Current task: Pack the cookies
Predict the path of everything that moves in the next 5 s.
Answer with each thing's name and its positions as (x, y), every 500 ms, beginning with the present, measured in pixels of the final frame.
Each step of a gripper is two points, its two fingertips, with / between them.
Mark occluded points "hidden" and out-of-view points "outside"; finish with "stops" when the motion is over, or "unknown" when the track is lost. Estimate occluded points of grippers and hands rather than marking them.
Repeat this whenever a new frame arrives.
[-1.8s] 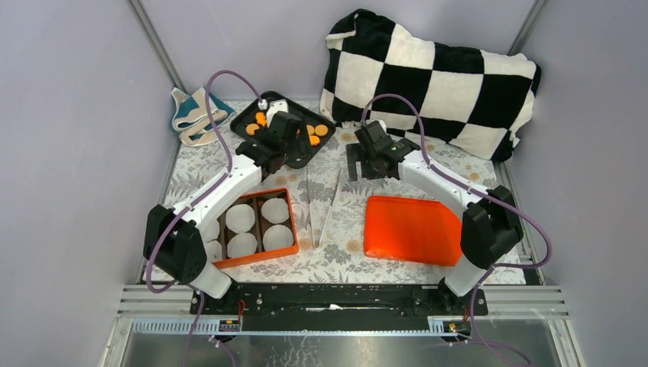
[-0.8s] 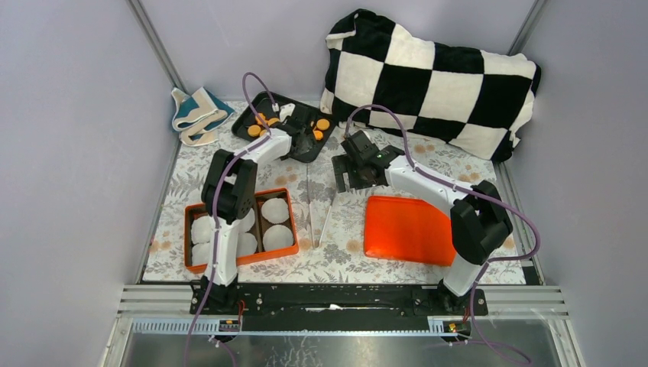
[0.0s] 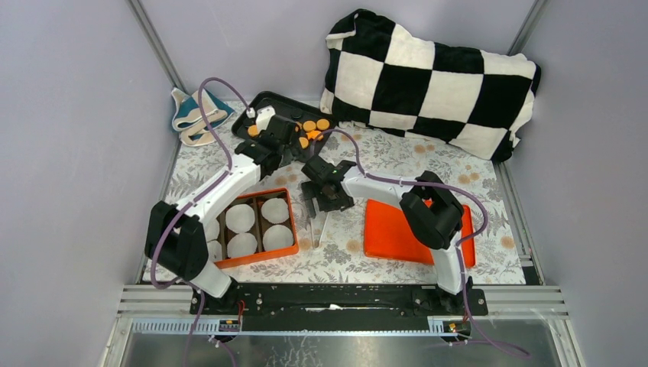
metal tongs: (321, 207) (315, 208) (315, 208) (317, 208) (322, 206) (328, 205) (330, 205) (337, 185) (345, 169) (360, 165) (370, 161)
robot's left gripper: (270, 162)/(295, 153) (267, 165)/(293, 155) (268, 164)/(293, 154) (272, 166)/(297, 156) (277, 168)/(302, 159) (280, 170)/(304, 161) (282, 171)/(307, 163) (283, 169)/(308, 161) (294, 161)/(318, 154) (297, 154)/(317, 149) (310, 162)/(328, 159)
robot's right gripper: (314, 216)/(340, 210) (302, 221)/(328, 215) (304, 222)/(330, 216) (308, 222)/(330, 217) (323, 222)/(347, 219) (321, 221)/(345, 217) (331, 221)/(341, 219) (338, 206)/(349, 202) (343, 191)/(355, 188) (360, 182)/(371, 179) (366, 173)/(379, 171)

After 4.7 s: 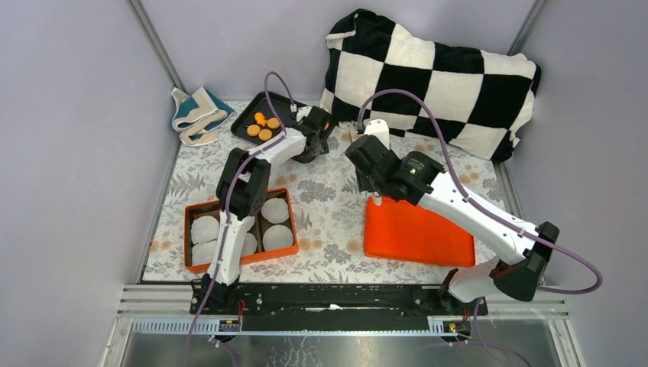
black baking tray: (285, 127) (295, 143) (313, 166) (314, 166) (314, 166) (318, 161) (324, 154) stops
orange box with white paper cups: (241, 230) (241, 230) (241, 230) (241, 230) (241, 230) (254, 225) (276, 215) stops
metal tongs: (369, 163) (371, 159) (371, 156) (371, 158) (371, 163) (372, 166) (370, 165) (361, 156) (343, 159) (339, 147) (338, 145)
round orange cookie: (273, 123) (284, 135) (304, 155) (306, 155) (305, 155) (307, 151) (310, 147) hidden hidden (311, 146) (311, 146)
round orange cookie: hidden (321, 142) (342, 167) (343, 167) (343, 167) (344, 165) hidden (349, 151) hidden hidden hidden
round orange cookie: (323, 125) hidden hidden (357, 167) (357, 167) (361, 160) (366, 150) hidden hidden hidden hidden
robot's left gripper: (296, 157)/(315, 152) (324, 181)/(344, 181) (335, 200)/(358, 201) (289, 201)/(315, 195) (267, 201)/(290, 193) (289, 190)/(311, 185) (325, 189)/(347, 186) (302, 151)/(328, 141) (289, 158)/(314, 149) stops
robot's right gripper: (364, 177)/(376, 175) (368, 169)/(381, 166) (372, 162)/(385, 160) (368, 165)/(381, 162) (368, 178)/(380, 175) (367, 178)/(379, 175) (377, 180)/(389, 178) (367, 174)/(378, 172) (339, 180)/(349, 177) (338, 172)/(348, 169) (340, 164)/(350, 162)

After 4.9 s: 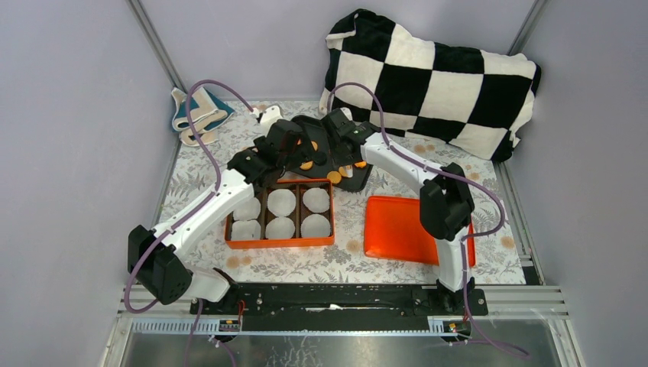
metal tongs: (338, 145) (337, 147) (344, 143) (326, 159) (297, 187) (307, 172) (325, 153) (329, 154) (327, 154) (322, 156) (312, 165)
round orange cookie: (311, 146) (311, 146) (311, 146) (311, 146) (311, 146) (311, 146) (309, 145) (309, 144) (309, 144) (308, 144) (298, 153)
robot's left gripper: (284, 159)/(310, 149) (281, 163)/(306, 153) (275, 158)/(300, 147) (258, 139)/(281, 123) (212, 109)/(233, 86) (224, 123)/(245, 103) (234, 130)/(254, 111) (237, 131)/(257, 112) (240, 132)/(260, 113) stops
robot's right gripper: (340, 163)/(350, 160) (338, 163)/(349, 160) (342, 167)/(352, 165) (338, 155)/(348, 152) (289, 210)/(297, 204) (295, 181)/(304, 176) (330, 167)/(338, 164) (333, 171)/(340, 168) (329, 172)/(336, 169) (324, 173)/(336, 168) (320, 170)/(330, 166)

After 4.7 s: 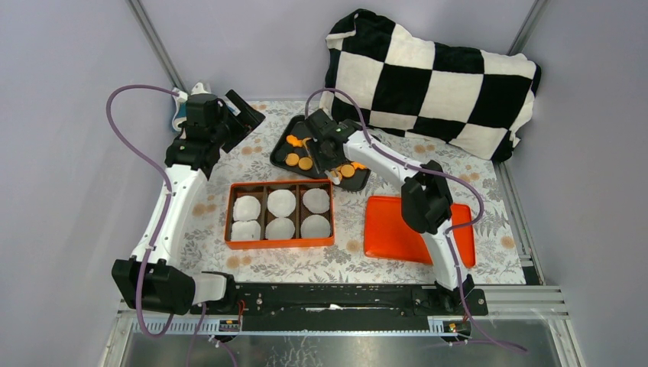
metal tongs: (320, 157) (306, 173) (292, 188) (278, 203) (269, 213) (269, 207) (298, 186) (346, 161) (361, 158) (367, 157) (367, 157)
round orange cookie: (308, 144) (289, 160) (270, 176) (254, 193) (251, 207) stops
robot's left gripper: (243, 134)/(262, 116) (241, 133)/(261, 115) (229, 129)/(248, 109) (207, 125)/(221, 101) (209, 127)/(223, 103) (211, 128)/(226, 105) (214, 126)/(229, 104) (220, 126)/(235, 104) stops
robot's right gripper: (322, 171)/(333, 167) (323, 166)/(332, 163) (331, 153)/(341, 149) (283, 218)/(291, 210) (273, 220)/(280, 212) (272, 218)/(282, 208) (303, 185)/(314, 177) (358, 172)/(369, 168) (358, 179)/(368, 176) (363, 175)/(374, 173) (364, 177)/(375, 175)

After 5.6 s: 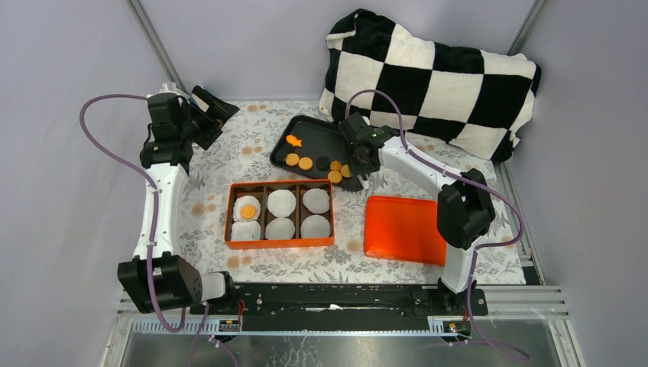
metal tongs: (355, 158) (342, 157) (301, 191) (296, 203) (298, 206) (305, 195) (344, 167) (370, 154) (363, 157) (350, 159) (347, 157)
round orange cookie: hidden (330, 140) (283, 176) (280, 192) (284, 198) stops
round orange cookie: hidden hidden (368, 146) (368, 146) (368, 146) (368, 146) hidden hidden hidden (338, 144) hidden
robot's right gripper: (356, 174)/(366, 172) (342, 165)/(353, 162) (304, 198)/(313, 192) (301, 211)/(309, 204) (306, 216)/(314, 210) (303, 210)/(312, 202) (343, 169)/(357, 163) (368, 175)/(380, 172) (360, 172)/(370, 170) (347, 168)/(358, 167) (348, 171)/(357, 169)

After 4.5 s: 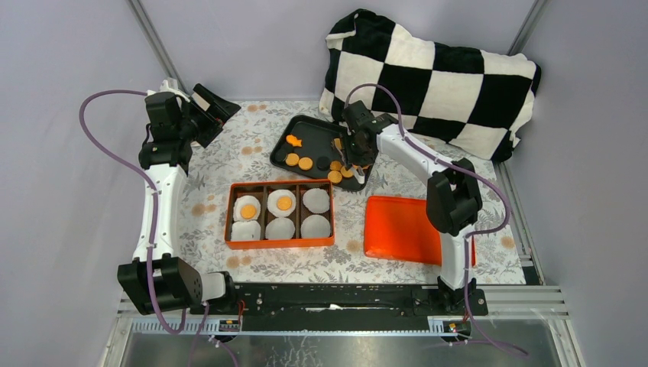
metal tongs: (349, 159) (347, 157) (340, 153) (330, 167) (329, 194) (335, 211) (335, 209) (344, 199) (370, 199) (377, 200) (378, 195)
round orange cookie: (338, 144) hidden hidden (315, 155) (314, 177) (317, 197) stops
robot's left gripper: (222, 126)/(238, 106) (223, 126)/(239, 106) (223, 127)/(239, 107) (221, 127)/(238, 107) (222, 128)/(239, 109) (225, 132)/(242, 114) (225, 132)/(242, 114) (226, 132)/(244, 114) (227, 130)/(244, 113) (232, 134)/(249, 117) (238, 139)/(255, 122)
robot's right gripper: (347, 169)/(358, 167) (348, 172)/(357, 169) (345, 168)/(354, 165) (330, 176)/(340, 172) (325, 200)/(334, 194) (342, 224)/(352, 218) (337, 219)/(350, 212) (342, 199)/(358, 191) (369, 188)/(383, 183) (367, 207)/(390, 196) (370, 196)/(394, 186)

